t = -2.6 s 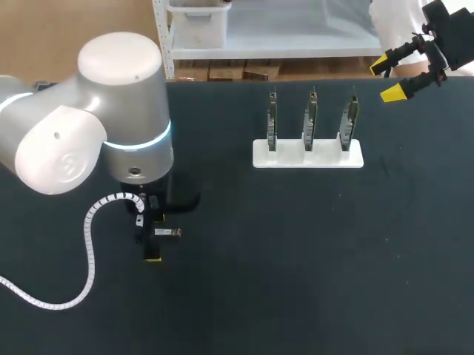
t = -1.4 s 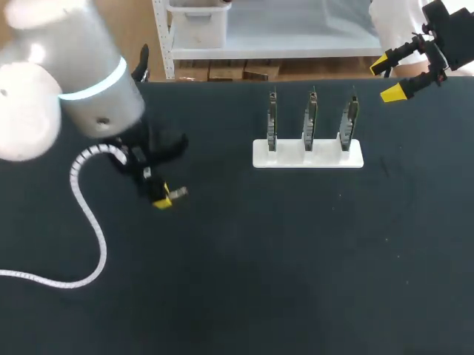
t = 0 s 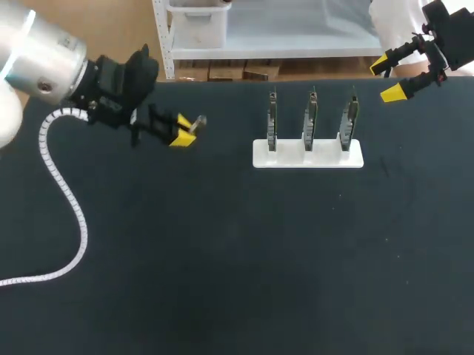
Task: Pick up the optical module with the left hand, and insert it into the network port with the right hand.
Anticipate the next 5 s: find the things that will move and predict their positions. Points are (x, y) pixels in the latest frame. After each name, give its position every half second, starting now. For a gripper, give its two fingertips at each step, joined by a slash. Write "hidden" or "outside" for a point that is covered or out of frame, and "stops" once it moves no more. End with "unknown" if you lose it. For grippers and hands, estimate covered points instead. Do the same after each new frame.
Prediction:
small silver optical module: (196, 126) (235, 97) (250, 85) (279, 65) (324, 44) (340, 49) (353, 54) (357, 59) (360, 65) (360, 69) (359, 72)
robot's left gripper: (191, 134)/(191, 139) (243, 95)/(243, 100) (247, 93)/(247, 99) (279, 71)/(278, 77) (321, 52)/(321, 57) (341, 56)/(341, 61) (352, 65)/(352, 69) (355, 70)/(355, 74) (359, 74)/(359, 78) (358, 78)/(359, 82) (357, 80)/(358, 84)

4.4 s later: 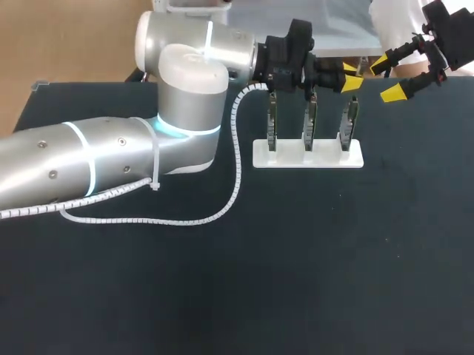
robot's right gripper: (381, 96)/(372, 72) (381, 96)/(372, 72) (381, 96)/(372, 72) (381, 96)/(372, 72) (381, 96)/(372, 72) (388, 86)/(379, 59) (388, 80)/(378, 51) (374, 83)/(365, 53) (367, 79)/(359, 49) stops

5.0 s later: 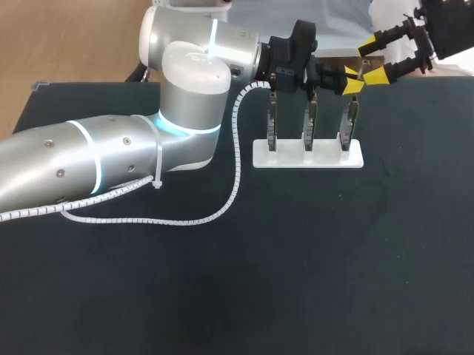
small silver optical module: (362, 72) (362, 74) (360, 76) (360, 77) (362, 78) (362, 78) (363, 79) (364, 79) (361, 83) stops
robot's left gripper: (360, 81)/(360, 85) (360, 81)/(360, 85) (359, 76)/(361, 90) (357, 70)/(363, 98) (350, 68)/(355, 98) (339, 80)/(345, 108) (344, 80)/(350, 108) stops
robot's right gripper: (365, 79)/(359, 52) (362, 70)/(360, 64) (361, 71)/(360, 66) (361, 72)/(360, 67) (363, 70)/(363, 66) (363, 71)/(362, 66) (365, 70)/(365, 66) (365, 71)/(364, 66) (362, 75)/(361, 70) (360, 77)/(359, 72) (357, 78)/(356, 73)

